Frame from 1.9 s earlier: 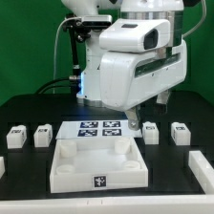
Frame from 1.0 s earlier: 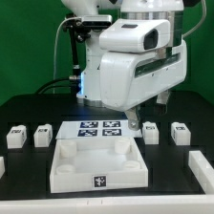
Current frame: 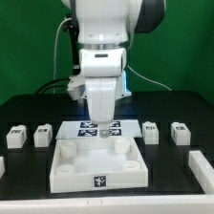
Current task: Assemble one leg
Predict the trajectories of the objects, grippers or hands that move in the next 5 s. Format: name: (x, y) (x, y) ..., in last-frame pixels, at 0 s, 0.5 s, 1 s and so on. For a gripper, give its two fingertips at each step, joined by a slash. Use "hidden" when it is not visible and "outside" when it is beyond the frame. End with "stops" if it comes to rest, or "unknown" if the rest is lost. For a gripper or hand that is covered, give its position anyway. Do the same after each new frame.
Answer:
white square tabletop: (98, 164) (98, 164) (98, 165) (98, 165) (120, 169) (146, 174) (151, 176) (153, 177) stops
gripper: (107, 134)/(108, 121) (101, 152)/(99, 139) (100, 146)/(99, 144) (100, 146)/(99, 145) (116, 148)/(116, 146) (144, 155)/(143, 154) (147, 157)/(147, 155) (151, 156)/(150, 155) (151, 159)/(149, 153) (152, 163)/(148, 149) (150, 153)/(147, 141)

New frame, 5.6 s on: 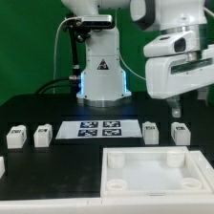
white table leg with markers: (181, 134) (181, 134) (181, 134) (181, 134) (181, 134) (181, 134) (181, 134) (182, 134) (184, 130) (186, 120) (191, 87)
gripper: (177, 116)/(194, 109) (182, 118)/(209, 111) (174, 126)/(205, 120) (174, 124)/(204, 119) (179, 127)/(210, 124) (173, 130)/(203, 128) (171, 134)/(200, 133) (178, 134)/(193, 134) (179, 134)/(192, 134) (180, 120)/(194, 118) (183, 84)/(199, 81)

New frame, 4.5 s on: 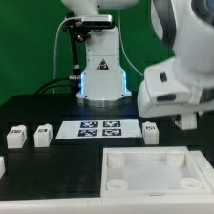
white table leg with markers: (186, 120) (191, 87) (197, 91) (193, 99) (189, 106) (192, 118) (208, 149) (206, 146) (202, 151) (196, 156) (194, 157)
gripper: (180, 120)/(194, 118) (183, 84)/(199, 81) (188, 83)/(205, 80) (195, 80)/outside (178, 97)/(197, 94) (187, 111)/(204, 108) (200, 138)/outside (196, 134)/outside (190, 141)/(209, 138) (184, 144)/(203, 141) (180, 147)/(199, 144)

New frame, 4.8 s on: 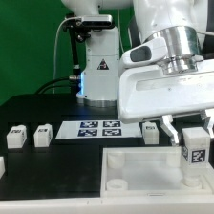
white square tabletop: (154, 177) (151, 176) (148, 175) (148, 175) (148, 175) (148, 175) (148, 175) (150, 175) (154, 175) (156, 178) (156, 179)
white table leg with markers: (195, 156) (191, 158) (189, 160) (189, 160) (189, 160) (189, 160) (189, 160) (189, 160) (191, 161) (195, 163) (197, 165)
gripper: (184, 144)/(203, 142) (177, 149)/(196, 147) (170, 153)/(203, 148) (166, 154)/(207, 148) (170, 148)/(212, 141) (177, 149)/outside (167, 153)/(210, 141) (175, 151)/(202, 145) (179, 151)/(200, 151) (183, 148)/(196, 155) (188, 146)/(196, 155)

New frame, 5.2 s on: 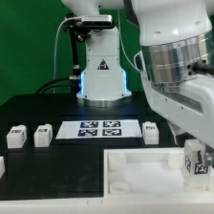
gripper: (185, 147)/(206, 160) (178, 151)/outside (175, 157)/outside (185, 155)/(205, 159) (189, 153)/(197, 162) (191, 152)/(199, 163) (181, 153)/outside (174, 161)/outside (186, 160)/(207, 162) (189, 159)/(199, 166) (189, 158)/(199, 167)

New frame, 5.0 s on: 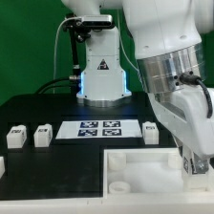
gripper: (189, 158)/(199, 167) (180, 156)/outside (173, 161)/outside (182, 160)/(209, 159) (190, 156)/(204, 162) (196, 154)/(201, 163) (185, 154)/outside (176, 158)/outside (177, 162)/(212, 161) (187, 160)/(206, 162) (197, 159)/(204, 168)

